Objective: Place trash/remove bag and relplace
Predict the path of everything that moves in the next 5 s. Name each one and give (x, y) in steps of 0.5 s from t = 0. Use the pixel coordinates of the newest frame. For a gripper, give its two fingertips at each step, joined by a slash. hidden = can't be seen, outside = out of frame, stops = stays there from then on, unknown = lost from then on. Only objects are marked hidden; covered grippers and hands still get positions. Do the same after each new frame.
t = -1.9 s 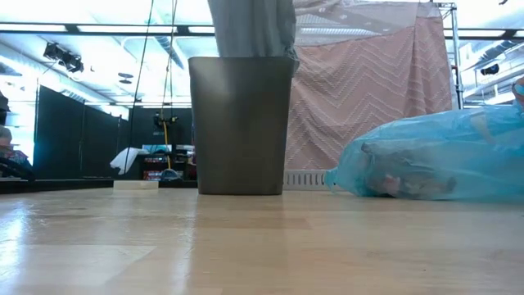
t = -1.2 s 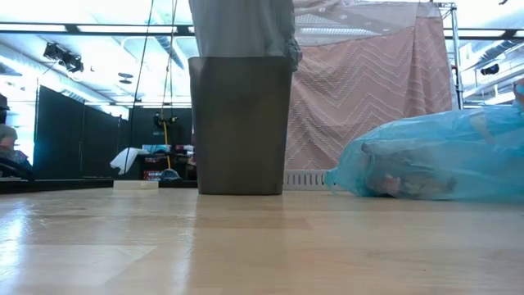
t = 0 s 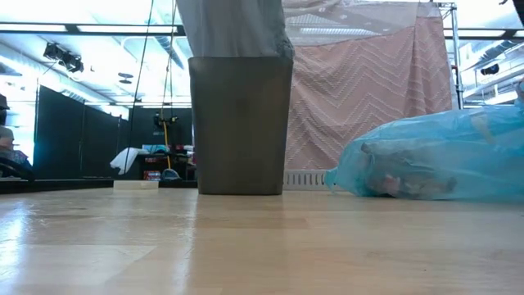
grey plastic bin liner: (235, 38) (235, 40) (234, 42) (226, 45) (214, 47) (216, 46) (244, 48) (244, 49) (242, 50) (246, 51) (251, 53)
robot's left gripper: outside outside outside outside outside outside outside (220, 6)/(220, 6) (221, 16)/(221, 16) (226, 19)/(226, 19) (224, 29)/(224, 29)
robot's right gripper: outside outside outside outside outside outside (275, 14)/(275, 14) (261, 30)/(261, 30) (241, 38)/(241, 38) (268, 44)/(268, 44) (297, 48)/(297, 48)

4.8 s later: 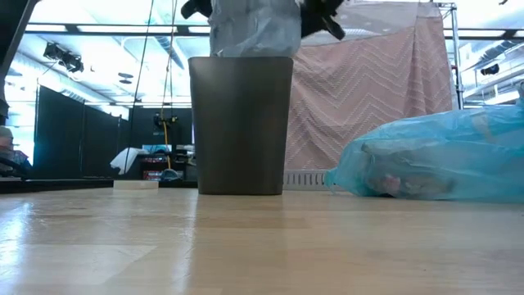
grey plastic bin liner: (252, 51) (249, 57) (246, 64) (245, 69) (248, 69) (248, 61) (246, 57) (246, 61) (247, 62) (248, 60) (247, 53)
robot's left gripper: (226, 27)/(226, 26) (216, 30)/(216, 30) (206, 60)/(206, 60) (190, 69)/(190, 68) (198, 74)/(198, 74) (201, 73)/(201, 72) (200, 74)/(200, 74) (198, 76)/(199, 76) (199, 76)/(199, 76) (199, 76)/(199, 76) (203, 46)/(203, 46)
robot's right gripper: (291, 40)/(291, 40) (305, 48)/(305, 48) (315, 54)/(315, 54) (316, 74)/(316, 74) (323, 74)/(324, 74) (305, 18)/(311, 22) (308, 12)/(310, 16) outside (269, 11)/(270, 14) (278, 33)/(277, 34) outside

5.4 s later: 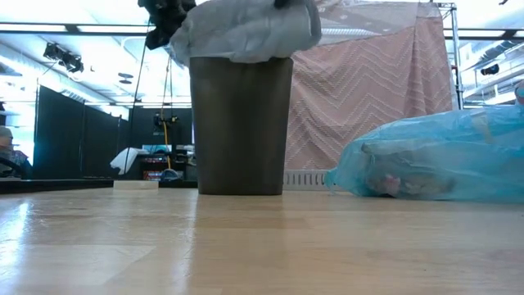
grey plastic bin liner: (245, 53) (249, 59) (245, 66) (243, 70) (243, 68) (246, 62) (245, 62) (243, 67) (240, 73) (239, 80) (241, 82)
robot's left gripper: (193, 51)/(193, 51) (209, 43)/(209, 43) (209, 48)/(209, 48) (213, 44)/(213, 44) (206, 36)/(206, 36) (194, 33)/(195, 33) (192, 58)/(192, 58) (193, 34)/(193, 34) (178, 60)/(178, 60) (170, 82)/(170, 81) (185, 106)/(185, 106)
robot's right gripper: (277, 6)/(277, 6) (276, 26)/(276, 26) (262, 44)/(262, 44) (265, 66)/(265, 66) (266, 45)/(266, 45) (276, 24)/(276, 24) (292, 34)/(292, 34) (298, 50)/(298, 50) (309, 68)/(309, 68) (312, 91)/(312, 91) (307, 91)/(307, 91)

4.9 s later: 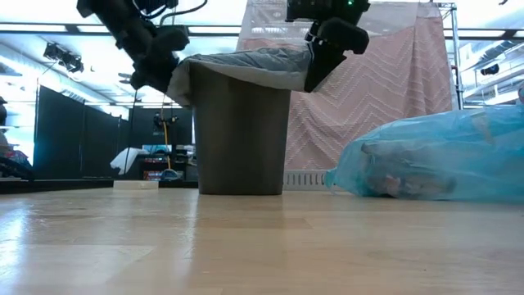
robot's left gripper: (186, 102)/(186, 102) (181, 118)/(181, 118) (184, 96)/(184, 96) (184, 81)/(184, 80) (182, 78)/(181, 76) (181, 86)/(178, 81) (174, 70)/(174, 64) (174, 34)/(180, 26) (173, 27)/(180, 16) stops
robot's right gripper: (307, 90)/(307, 90) (314, 96)/(314, 96) (319, 95)/(319, 95) (317, 84)/(315, 85) (306, 62)/(309, 65) (301, 47)/(305, 53) (302, 41)/(306, 46) (288, 31)/(293, 34) (279, 46)/(279, 53) (271, 55)/(270, 61) (275, 57)/(273, 62)

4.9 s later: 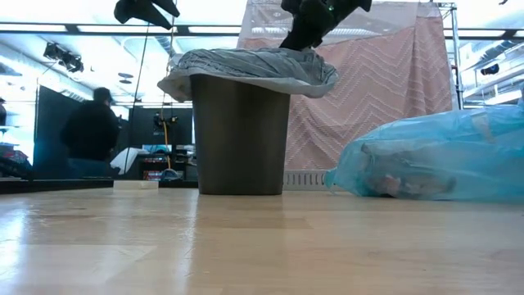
robot's left gripper: (171, 29)/(179, 17) (171, 29)/(180, 17) (172, 29)/(180, 17) (171, 29)/(180, 16) (171, 29)/(180, 16) (171, 30)/(180, 16) (170, 31)/(179, 18) (204, 18)/(207, 2) (219, 18)/(219, 16) (217, 44)/(217, 44) (217, 47)/(217, 47)
robot's right gripper: (274, 57)/(273, 62) (276, 60)/(275, 63) (289, 33)/(289, 34) (310, 51)/(310, 63) (300, 61)/(300, 77) (297, 65)/(296, 84) (294, 70)/(293, 71) (288, 69)/(288, 69) (283, 72)/(283, 72) (279, 76)/(279, 76) (283, 87)/(283, 87)

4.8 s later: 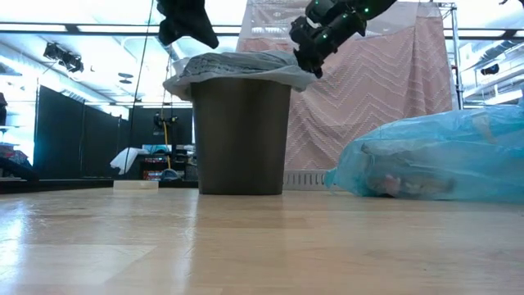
grey plastic bin liner: (241, 84) (240, 84) (241, 84) (242, 86) (235, 84) (229, 84) (227, 84) (216, 83) (209, 83) stops
dark grey trash bin: (241, 125) (241, 125) (241, 125) (240, 125) (237, 125) (230, 125) (227, 125) (220, 124) (214, 124) stops
robot's left gripper: (217, 47)/(217, 46) (217, 48)/(217, 47) (208, 54)/(208, 54) (207, 56)/(208, 56) (207, 57)/(207, 56) (216, 56)/(216, 56) (206, 52)/(206, 52) (200, 79)/(200, 79) (169, 58)/(169, 58) (174, 20)/(174, 20) (183, 75)/(183, 75)
robot's right gripper: (281, 80)/(281, 80) (282, 94)/(282, 94) (284, 106)/(284, 106) (283, 114)/(283, 114) (274, 96)/(274, 96) (274, 96)/(274, 96) (271, 96)/(271, 96) (270, 94)/(270, 94) (267, 86)/(267, 86) stops

